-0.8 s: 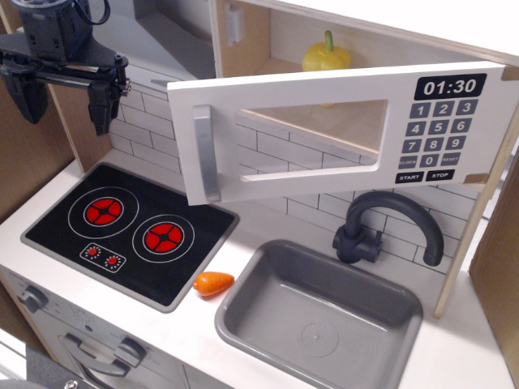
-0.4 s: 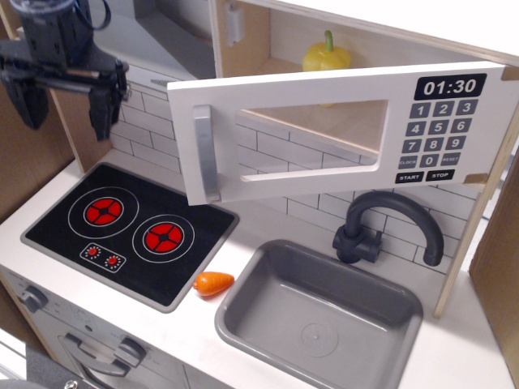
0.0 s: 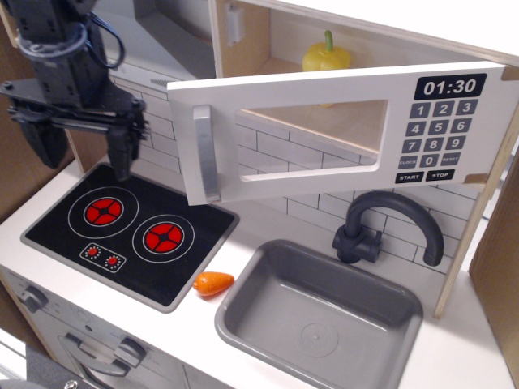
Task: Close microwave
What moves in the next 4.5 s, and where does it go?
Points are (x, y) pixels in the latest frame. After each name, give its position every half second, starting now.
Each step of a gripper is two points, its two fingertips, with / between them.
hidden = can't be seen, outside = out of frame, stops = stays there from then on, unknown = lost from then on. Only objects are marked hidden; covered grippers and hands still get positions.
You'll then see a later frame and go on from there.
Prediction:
white microwave door: (342, 132) (342, 132) (342, 132) (342, 132) (343, 121) (348, 104) (356, 89) (360, 85) stops
black robot gripper: (54, 168)/(122, 180) (143, 212)/(220, 226) (241, 248)/(321, 256) (289, 235)/(362, 238) (287, 195)/(354, 199) (286, 159)/(349, 162) (290, 131)/(350, 133) (293, 123)/(353, 124) (285, 133)/(345, 134) (260, 152)/(323, 156)

